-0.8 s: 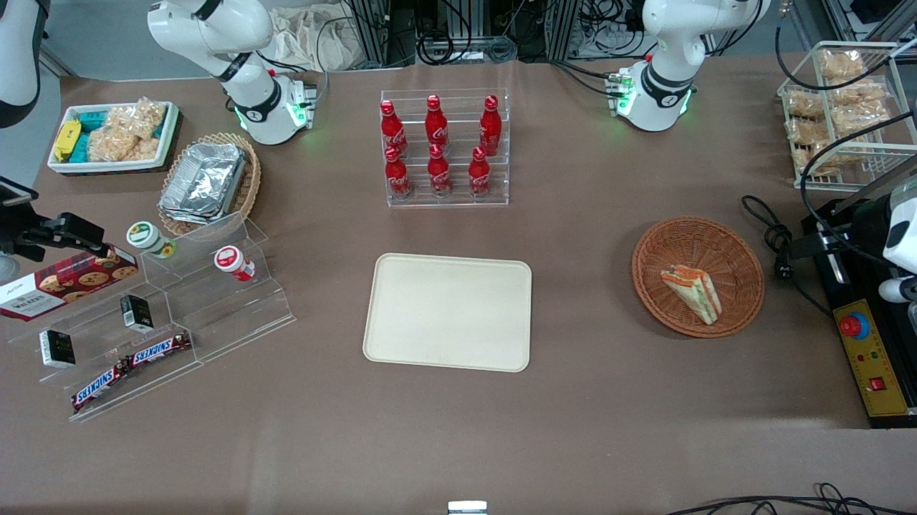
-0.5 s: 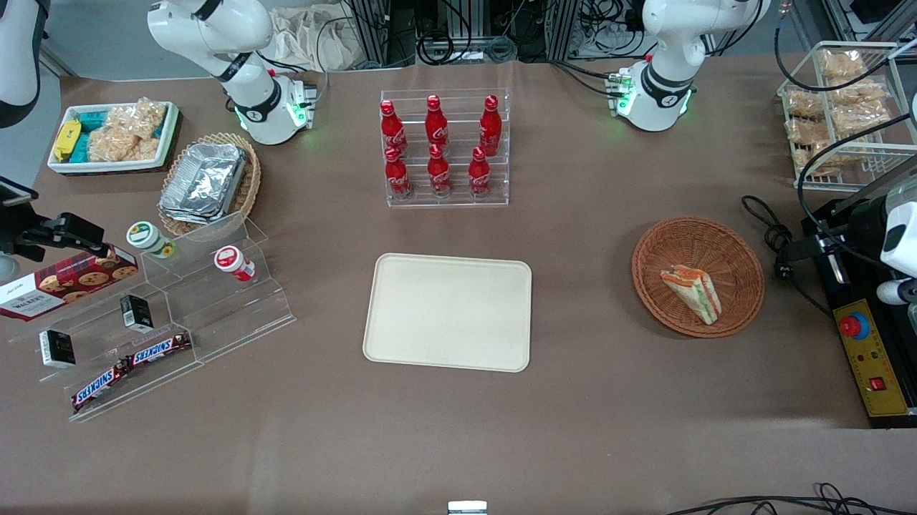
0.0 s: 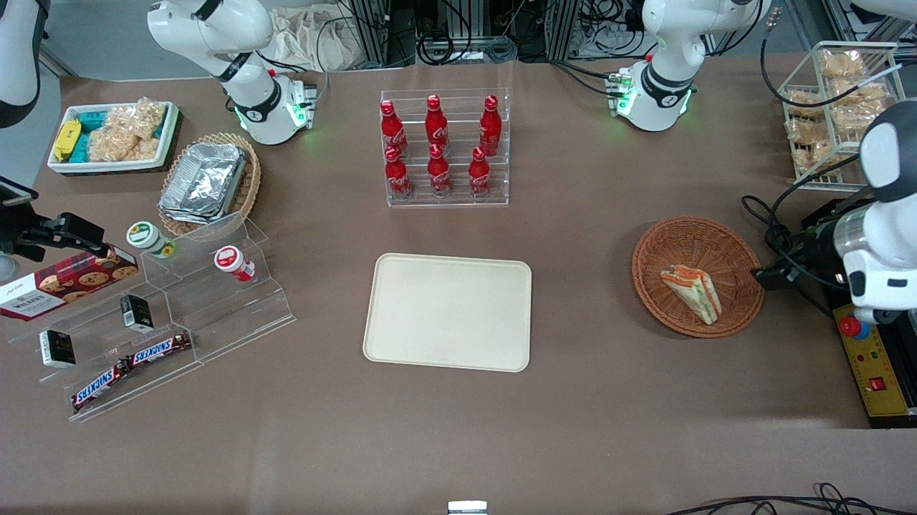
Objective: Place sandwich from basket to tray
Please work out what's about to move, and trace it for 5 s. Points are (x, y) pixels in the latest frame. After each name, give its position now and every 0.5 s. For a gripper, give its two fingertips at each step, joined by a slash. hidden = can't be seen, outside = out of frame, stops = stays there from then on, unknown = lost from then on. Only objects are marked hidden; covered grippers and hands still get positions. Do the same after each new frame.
triangular sandwich: (693, 292) (693, 292) (693, 292) (693, 292) (696, 291) (703, 289) (710, 287) (716, 295) (646, 312) hidden hidden
gripper: (763, 283)/(797, 249) (732, 299)/(752, 262) (698, 293)/(716, 260) (700, 295)/(717, 262) (694, 306)/(709, 274) (694, 303)/(705, 279) (708, 293)/(712, 284) (735, 293)/(741, 286) (636, 310)/(645, 307) (556, 319)/(565, 317) (516, 326)/(524, 324)

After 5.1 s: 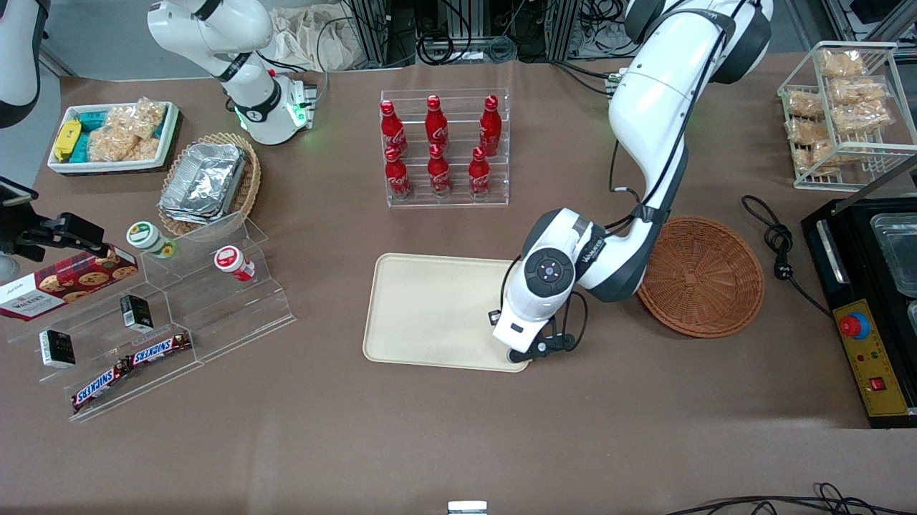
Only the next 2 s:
gripper: (514, 327)/(521, 325) (514, 327)/(526, 324) (501, 324)/(539, 315) (537, 329)/(580, 316) (631, 332)/(679, 316)

